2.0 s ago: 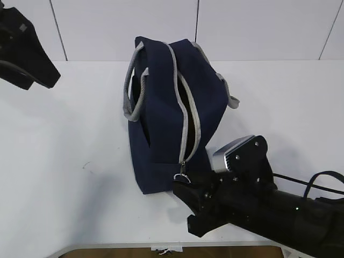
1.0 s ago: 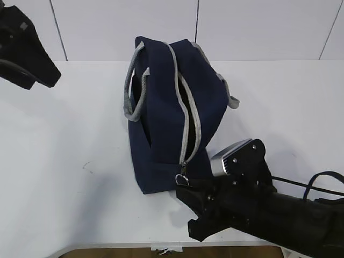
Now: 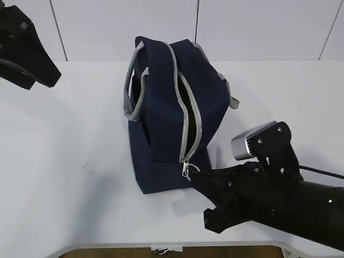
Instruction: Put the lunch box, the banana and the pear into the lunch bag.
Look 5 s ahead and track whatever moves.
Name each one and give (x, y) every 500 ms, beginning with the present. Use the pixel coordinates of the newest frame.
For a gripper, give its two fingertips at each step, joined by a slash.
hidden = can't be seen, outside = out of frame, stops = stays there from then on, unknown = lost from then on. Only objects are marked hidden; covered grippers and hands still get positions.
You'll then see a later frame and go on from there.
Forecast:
navy and white lunch bag: (175, 112) (176, 105) (174, 98) (167, 89) (165, 90) (162, 93) (157, 99) (152, 105) (144, 110) (141, 111) (140, 112)
robot's left gripper: (49, 87)/(68, 83) (52, 86)/(71, 81) (53, 85)/(72, 80) (72, 93)/(90, 91) (118, 94)/(138, 95) (134, 95)/(154, 97) (148, 98)/(148, 98) (120, 120)/(120, 120) (110, 118)/(110, 118) (108, 120)/(108, 120) (107, 121)/(107, 121)
robot's right gripper: (194, 181)/(194, 181) (209, 152)/(209, 152) (198, 95)/(198, 95) (177, 41)/(177, 41) (165, 43)/(165, 43) (162, 34)/(162, 34) (162, 33)/(162, 33) (162, 29)/(162, 29) (160, 29)/(160, 29) (170, 18)/(170, 18) (181, 25)/(181, 25)

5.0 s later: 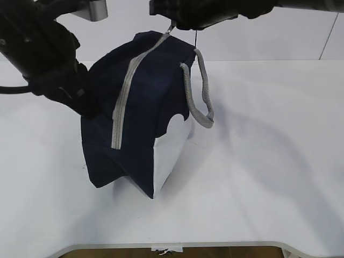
navy and white lunch bag: (140, 112) (140, 115) (140, 121) (140, 125) (140, 125) (137, 125) (131, 112) (116, 102) (120, 109) (123, 115) (127, 122)
robot's left gripper: (107, 121)/(107, 121) (101, 122)/(109, 126) (105, 75)/(127, 76) (136, 62)/(157, 62) (139, 61)/(149, 60) (142, 65)/(142, 65) (137, 48)/(137, 48) (131, 39)/(131, 39) (133, 44)/(133, 44) (144, 68)/(144, 68) (140, 62)/(148, 63)
robot's right gripper: (180, 23)/(180, 23) (180, 39)/(180, 39) (177, 41)/(177, 41) (177, 41)/(177, 41) (178, 41)/(178, 41) (177, 41)/(177, 41) (192, 39)/(192, 39) (194, 66)/(195, 66) (196, 71)/(196, 71) (192, 71)/(201, 73) (204, 67)/(222, 65)

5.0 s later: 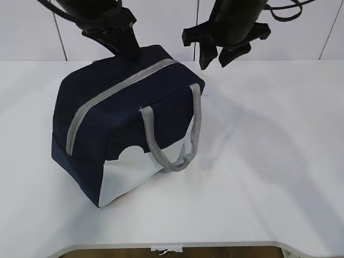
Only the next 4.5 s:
robot's left gripper: (140, 62)/(148, 63) (114, 54)/(130, 58) (65, 38)/(79, 41) outside outside stops
robot's right gripper: (204, 67)/(222, 65) (202, 51)/(220, 50) (229, 29)/(250, 28) (321, 49)/outside outside outside stops

